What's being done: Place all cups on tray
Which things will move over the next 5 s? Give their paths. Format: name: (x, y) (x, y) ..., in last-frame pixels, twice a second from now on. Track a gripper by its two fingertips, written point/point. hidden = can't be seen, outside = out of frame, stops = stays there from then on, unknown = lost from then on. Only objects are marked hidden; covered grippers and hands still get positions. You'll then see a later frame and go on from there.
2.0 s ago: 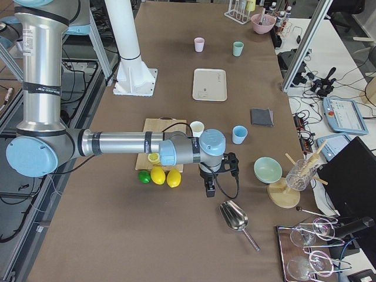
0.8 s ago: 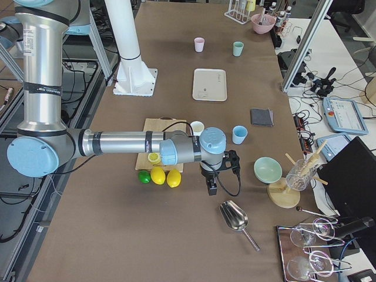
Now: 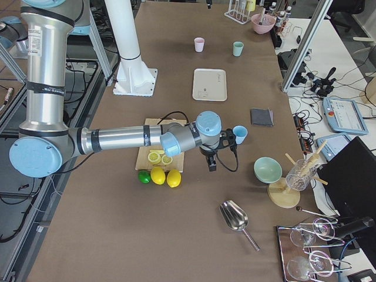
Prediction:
cream white cup: hidden hidden hidden (197, 130) (199, 126) (204, 114) (210, 100) (210, 92) (206, 89) stops
pink cup: (199, 45) (199, 45) (199, 45) (199, 45) (199, 45) (199, 45) (199, 45) (201, 47) (205, 52) hidden hidden
robot's left gripper: (210, 2)/(209, 6) (212, 13)/(212, 17) (213, 19)/(213, 23) (213, 23)/(213, 28) (208, 30)/(208, 34) (200, 32)/(200, 37) (197, 35)/(197, 39) (199, 40)/(199, 40) (205, 44)/(205, 44) (206, 54)/(206, 55) (203, 60)/(203, 61)
robot's right gripper: (207, 147)/(211, 165) (205, 129)/(207, 145) (200, 124)/(202, 139) (198, 126)/(200, 138) (200, 130)/(201, 131) (207, 118)/(207, 119) (213, 104)/(213, 105) (213, 93)/(213, 93) (208, 90)/(208, 90) (206, 89)/(206, 90) (219, 85)/(219, 96)

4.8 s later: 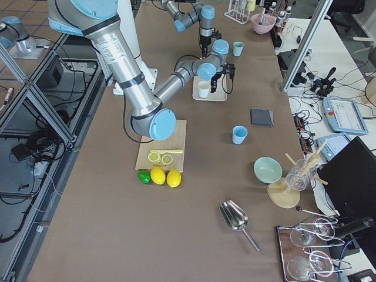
blue cup: (239, 135) (239, 135) (239, 135) (239, 132) (239, 125) (236, 117) (223, 102) (214, 90) stops
mint green cup: (238, 49) (238, 49) (238, 49) (238, 49) (238, 49) (238, 49) (238, 49) (238, 49) hidden hidden (227, 62)
robot's left gripper: (204, 59)/(204, 59) (203, 62)/(203, 62) (204, 60)/(204, 65) (209, 54)/(210, 61) (220, 41)/(220, 48) (228, 32)/(228, 39) (235, 33)/(236, 40) (237, 37)/(238, 43) (237, 43)/(237, 43) (236, 48)/(236, 48) (228, 56)/(228, 56)
robot's right gripper: (211, 85)/(211, 91) (232, 99)/(233, 113) (243, 127)/(245, 141) (236, 131)/(238, 144) (236, 133)/(237, 138) (238, 110)/(238, 111) (222, 93)/(222, 93) (212, 92)/(212, 93) (220, 84)/(220, 92) (229, 85)/(228, 98) (232, 92)/(231, 104)

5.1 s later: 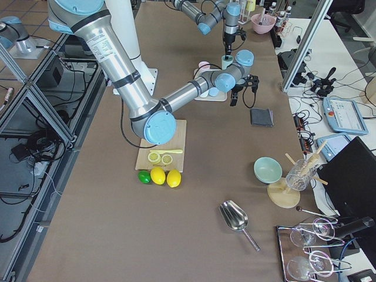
mint green cup: (227, 62) (222, 68) stops
robot's left gripper: (227, 57)/(227, 57) (220, 61)/(221, 62) (221, 55)/(222, 61) (226, 30)/(226, 37) (228, 5)/(225, 12) outside/(219, 0) outside stops
robot's right gripper: (232, 92)/(232, 105) (234, 98)/(234, 111) (236, 102)/(236, 115) (243, 119)/(245, 133) (244, 144)/(249, 161) (236, 158)/(241, 176) stops

